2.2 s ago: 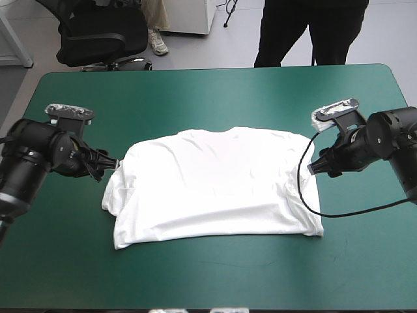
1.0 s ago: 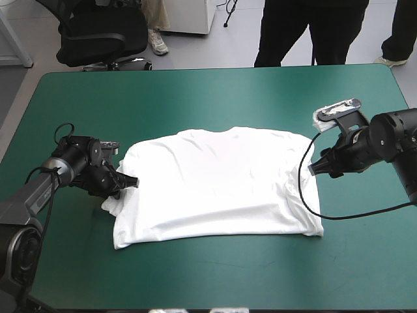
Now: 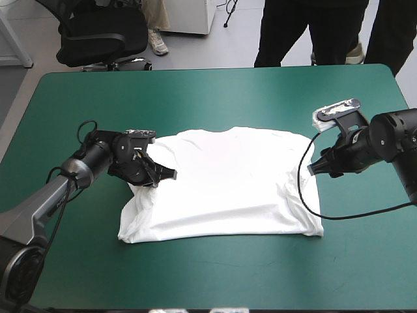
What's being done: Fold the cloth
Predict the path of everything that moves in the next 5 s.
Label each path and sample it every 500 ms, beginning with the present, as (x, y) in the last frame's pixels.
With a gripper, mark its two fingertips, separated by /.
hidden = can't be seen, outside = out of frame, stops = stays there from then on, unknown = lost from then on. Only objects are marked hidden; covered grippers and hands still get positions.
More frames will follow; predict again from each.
left gripper: (153, 186)/(155, 185) (154, 189)/(160, 187) (132, 183)/(147, 179) (118, 198)/(129, 188) (121, 225)/(131, 217) (125, 239)/(133, 233) (131, 238)/(135, 234) stops
right gripper: (333, 177)/(323, 154) (333, 177)/(323, 154) (333, 176)/(323, 154) (333, 176)/(323, 154) (335, 177)/(325, 153) (337, 177)/(327, 153) (338, 177)/(328, 153) (338, 195)/(329, 170) (325, 233)/(318, 211) (314, 234)/(309, 217) (315, 231)/(313, 225)

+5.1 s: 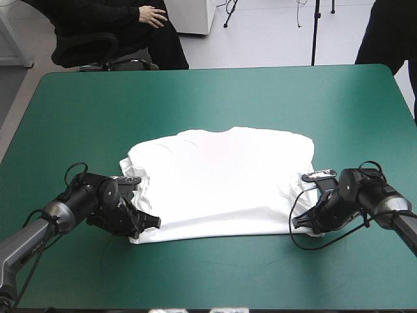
white cloth: (218, 184) (218, 179) (218, 173) (219, 164) (220, 156) (220, 152) stops
left gripper: (134, 237)/(137, 235) (130, 221)/(133, 218) (128, 203)/(131, 200) (134, 180)/(137, 177) (140, 156)/(143, 155) (133, 144)/(143, 142) (126, 147)/(142, 144) (146, 148)/(161, 145) (190, 148)/(200, 147) (210, 157)/(214, 156) (211, 158)/(214, 156)
right gripper: (315, 230)/(313, 226) (317, 210)/(316, 206) (318, 189)/(316, 186) (308, 166)/(306, 163) (298, 143)/(296, 139) (299, 131)/(293, 120) (314, 127)/(307, 107) (331, 123)/(326, 100) (335, 124)/(330, 102) (327, 134)/(320, 115) (312, 153)/(298, 145)

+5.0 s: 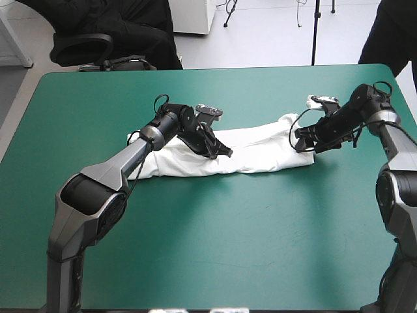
white cloth: (220, 151) (219, 151) (219, 147) (219, 142) (216, 139) (193, 143) (177, 150) stops
left gripper: (211, 158)/(214, 156) (211, 158)/(214, 156) (210, 159)/(213, 158) (207, 161)/(211, 160) (169, 137)/(173, 136) (74, 119)/(80, 116) (55, 136)/(61, 133) (53, 138)/(59, 135) (50, 143)/(56, 140) (51, 141)/(57, 138) (54, 142)/(60, 139)
right gripper: (313, 153)/(298, 145) (302, 154)/(297, 150) (298, 142)/(296, 139) (296, 125)/(294, 122) (288, 113)/(286, 110) (229, 121)/(227, 118) (165, 142)/(163, 138) (165, 141)/(160, 136) (244, 100)/(229, 95) (248, 138)/(234, 138) (226, 152)/(219, 151)

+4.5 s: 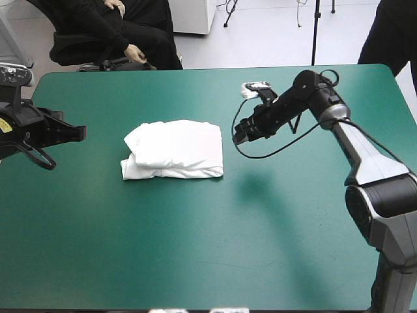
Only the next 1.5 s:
white cloth: (175, 150) (175, 150) (189, 153) (282, 164)
left gripper: (51, 141)/(57, 138) (54, 143)/(60, 139) (56, 144)/(62, 141) (60, 144)/(66, 141)
right gripper: (248, 141)/(235, 142) (224, 153)/(218, 151) (228, 161)/(225, 158) (326, 174)/(323, 171)

